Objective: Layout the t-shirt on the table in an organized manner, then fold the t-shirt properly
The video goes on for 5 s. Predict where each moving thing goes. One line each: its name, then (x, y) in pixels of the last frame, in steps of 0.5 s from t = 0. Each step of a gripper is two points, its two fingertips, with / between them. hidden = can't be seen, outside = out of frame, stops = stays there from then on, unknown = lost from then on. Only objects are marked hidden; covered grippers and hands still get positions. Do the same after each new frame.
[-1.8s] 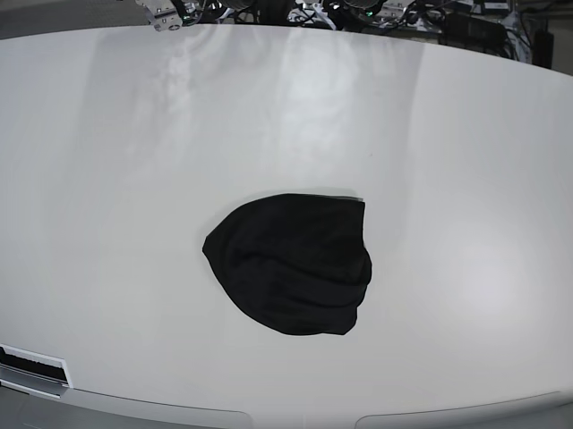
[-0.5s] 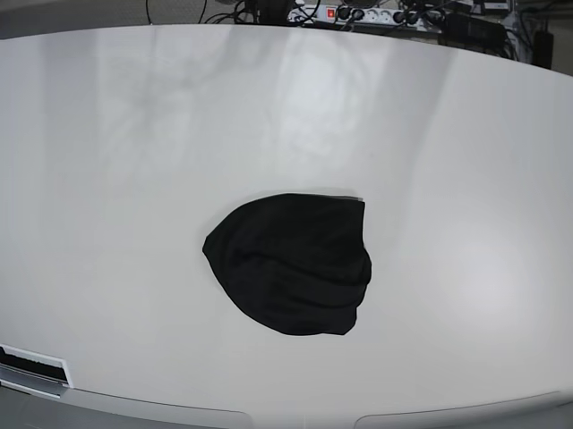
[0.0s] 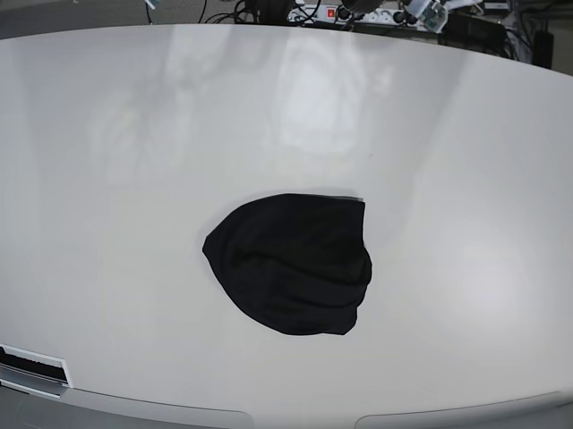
black t-shirt: (295, 262) (295, 262) (295, 262) (295, 262) (297, 261) (299, 260) (299, 260) (299, 260) (296, 259) (294, 268) (289, 293)
robot's left gripper: outside (422, 100)/(421, 100) (433, 150)/(433, 150) (435, 159)/(435, 159) (441, 160)/(440, 160) stops
robot's right gripper: outside (213, 106)/(211, 108) (302, 223)/(287, 237) (321, 243)/(309, 252) (309, 344)/(307, 345) (333, 244)/(304, 267) (318, 244)/(316, 245) (332, 235)/(307, 252) (318, 239)/(308, 245) (318, 281)/(316, 283) (281, 389)/(279, 391)

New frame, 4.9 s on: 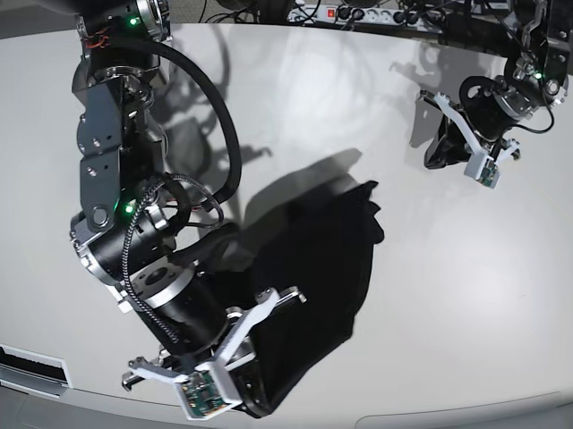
black t-shirt: (295, 290) (262, 301) (229, 312) (196, 303) (185, 280) (183, 278) (183, 278) (183, 278) (184, 278) (194, 258) (194, 246)
robot's right gripper: (280, 412)/(277, 414) outside (230, 309)/(228, 310) outside (106, 344)/(105, 344) (78, 340)/(47, 339) (237, 267)/(213, 281) (288, 230)/(265, 255) (279, 241)/(256, 263) (275, 188)/(274, 189) (103, 215)/(103, 216)

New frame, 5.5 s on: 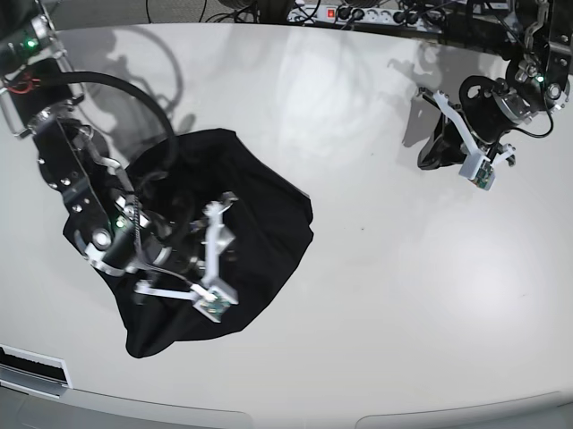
black t-shirt: (190, 238) (183, 235) (176, 232) (124, 252) (116, 244) (129, 238) (202, 218) (274, 197) (318, 185) (308, 187) (301, 187)
robot's left gripper: (435, 161)/(434, 161) (435, 161)/(434, 161) (435, 161)/(435, 161) (437, 161)/(436, 161) (433, 159)/(433, 158) (433, 159)/(432, 159) (432, 160)/(432, 160) (434, 160)/(434, 159) (436, 169)/(436, 169) (446, 171)/(427, 158) (446, 173)/(427, 160)
robot's right gripper: (236, 254)/(213, 276) (302, 195)/(277, 214) (226, 157)/(224, 162) (85, 193)/(63, 212) (184, 197)/(158, 224) (195, 224)/(169, 242) (272, 202)/(269, 207) (271, 276)/(266, 281) (241, 257)/(237, 262) (287, 214)/(256, 252) (260, 117)/(222, 140)

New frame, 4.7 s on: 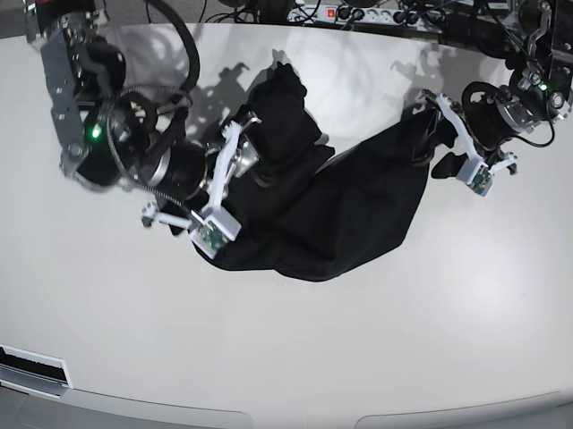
black t-shirt: (302, 188) (300, 187) (300, 187) (300, 187) (300, 187) (296, 204) (295, 213) (295, 213) (299, 217) (311, 229) (310, 221)
robot's left gripper: (446, 171)/(427, 157) (445, 175)/(426, 162) (436, 173)/(418, 159) (437, 172)/(419, 158) (437, 172)/(419, 157) (438, 172)/(419, 158) (439, 171)/(418, 155) (432, 142)/(406, 130) (403, 147)/(402, 146) (551, 270)/(549, 269) (571, 284)/(569, 283)
robot's right gripper: (276, 175)/(241, 210) (287, 105)/(247, 126) (316, 107)/(278, 134) (327, 148)/(302, 182) (338, 145)/(317, 177) (302, 177)/(300, 180) (281, 246)/(278, 249) (283, 240)/(281, 242) (283, 240)/(281, 243) (186, 306)/(183, 308) (182, 249)/(180, 252)

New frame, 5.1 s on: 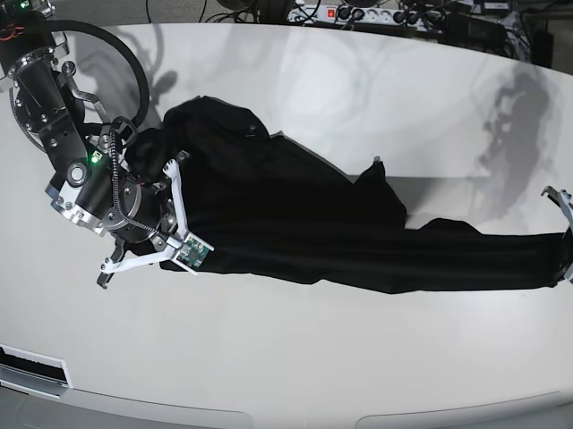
black t-shirt: (310, 220) (351, 202) (346, 201) (346, 201) (346, 201) (346, 201) (346, 201) (345, 201) (345, 203) (328, 226) (324, 224)
robot's left gripper: outside outside outside/(551, 239) (571, 279)/(550, 264) (518, 257)/(496, 243) (454, 237)/(433, 219) (337, 227)/(315, 199) (303, 226)/(299, 222) (326, 276)/(324, 274) (445, 307)/(443, 305) (475, 277)/(474, 275)
robot's right gripper: (176, 244)/(174, 247) (166, 245)/(144, 267) (218, 204)/(198, 223) (206, 220)/(183, 235) (216, 246)/(192, 259) (204, 251)/(191, 258) (194, 251)/(192, 253) (193, 250)/(191, 251) (192, 249)/(190, 250) (132, 313)/(129, 315) (133, 300)/(131, 301)

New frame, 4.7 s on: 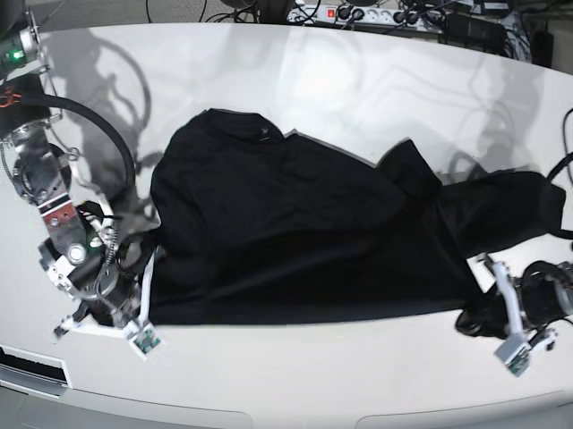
black t-shirt: (322, 231) (325, 219) (328, 206) (329, 205) (329, 205) (329, 205) (322, 207) (312, 210) (295, 214) (278, 219) (274, 219)
robot's left gripper: (476, 330)/(474, 328) (491, 275)/(490, 273) (497, 292)/(479, 267) (491, 249)/(474, 226) (491, 245)/(474, 222) (491, 245)/(474, 222) (491, 246)/(473, 223) (519, 257)/(499, 235) (532, 260)/(512, 240) (568, 267)/(543, 255) (518, 274)/(495, 268)
robot's right gripper: (130, 317)/(128, 319) (111, 312)/(110, 313) (196, 274)/(195, 275) (247, 289)/(225, 302) (234, 272)/(212, 279) (235, 257)/(214, 261) (226, 281)/(224, 282) (163, 308)/(161, 309) (84, 322)/(82, 322) (91, 321)/(89, 321) (97, 320)/(94, 320)

